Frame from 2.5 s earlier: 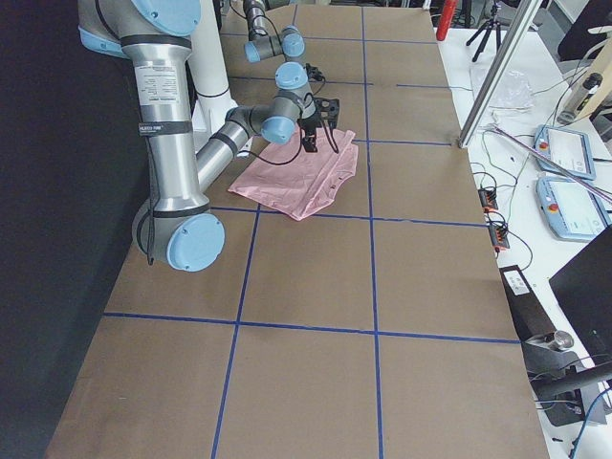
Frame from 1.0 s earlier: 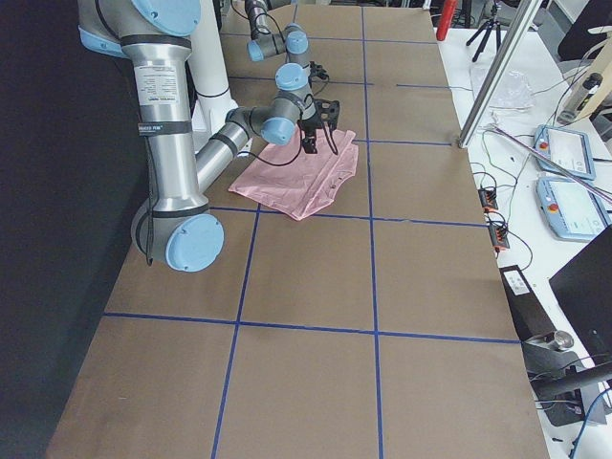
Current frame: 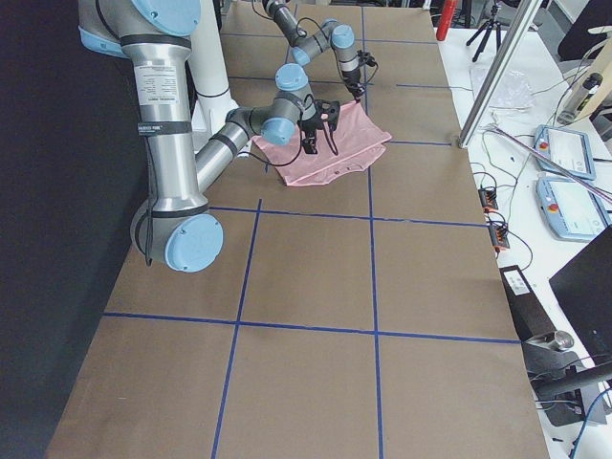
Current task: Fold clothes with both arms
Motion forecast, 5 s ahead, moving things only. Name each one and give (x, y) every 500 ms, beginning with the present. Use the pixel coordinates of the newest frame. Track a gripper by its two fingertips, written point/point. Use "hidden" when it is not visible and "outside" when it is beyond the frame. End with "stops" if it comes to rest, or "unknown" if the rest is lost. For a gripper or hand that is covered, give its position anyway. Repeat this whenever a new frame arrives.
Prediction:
pink shirt: (326, 144) (341, 140) (356, 135) stops
robot's left gripper: (357, 102)/(357, 102) (392, 99)/(392, 100) (410, 103)/(410, 104) (409, 104)/(415, 107) (382, 100)/(392, 105) (347, 99)/(359, 105) (310, 99)/(322, 107) (301, 100)/(313, 108) (297, 100)/(309, 108) (296, 101)/(307, 109) (300, 106)/(302, 107)
robot's right gripper: (320, 130)/(315, 153) (321, 129)/(316, 151) (323, 129)/(318, 152) (325, 128)/(320, 151) (330, 126)/(325, 148) (334, 119)/(328, 142) stops

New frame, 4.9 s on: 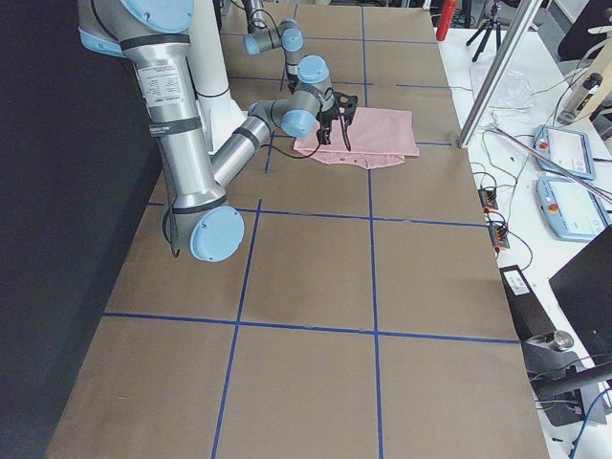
robot's right gripper: (335, 120)/(328, 143) (336, 121)/(328, 143) (329, 127)/(319, 147) (314, 133)/(303, 149) (306, 133)/(294, 147) (305, 137)/(294, 150) (305, 142)/(294, 155) (305, 144)/(294, 156) (305, 140)/(294, 152) (303, 142)/(292, 155) (301, 145)/(294, 154)

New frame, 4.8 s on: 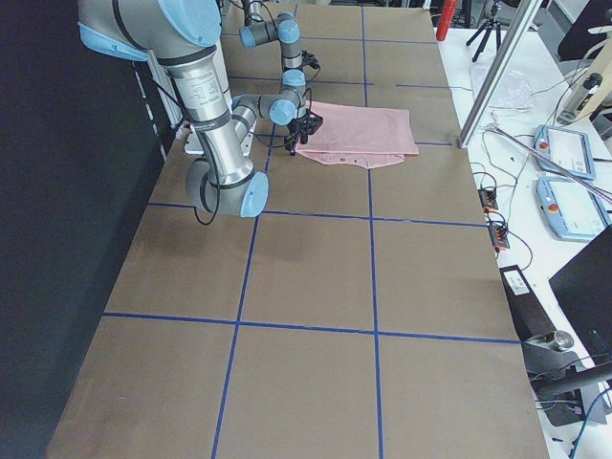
pink shirt: (357, 135) (354, 136) (353, 136) (347, 136) (340, 135) (334, 135) (339, 136) (345, 137) (352, 138) (360, 139) (362, 139)
robot's left gripper: (298, 103)/(298, 103) (298, 103)/(298, 103) (298, 103)/(298, 103) (294, 103)/(294, 103) (276, 98)/(276, 98) (278, 94)/(279, 94) (302, 99)/(302, 99) (322, 98)/(323, 98) (356, 99)/(356, 99) (385, 92)/(390, 94) (385, 87)/(396, 91)
robot's right gripper: (303, 143)/(292, 155) (299, 148)/(296, 152) (298, 145)/(297, 146) (296, 140)/(295, 141) (279, 132)/(278, 133) (282, 132)/(281, 133) (301, 134)/(300, 135) (324, 134)/(323, 135) (357, 132)/(356, 133) (392, 145)/(388, 150) (410, 141)/(399, 158)

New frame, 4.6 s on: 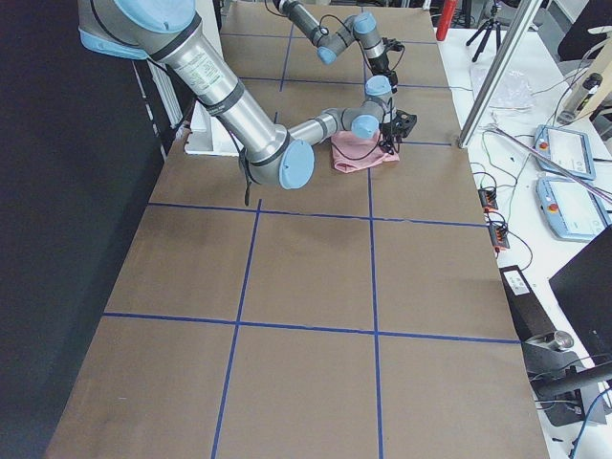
robot's left gripper: (385, 90)/(394, 93) (385, 84)/(396, 89) (387, 50)/(392, 55) (382, 20)/(383, 29) outside outside outside/(345, 1) outside/(342, 3) outside/(339, 4) stops
robot's right gripper: (398, 144)/(391, 154) (415, 142)/(404, 160) (425, 172)/(422, 192) (416, 227)/(422, 250) (390, 250)/(396, 279) (367, 260)/(372, 291) (358, 263)/(360, 295) (336, 295)/(334, 327) stops

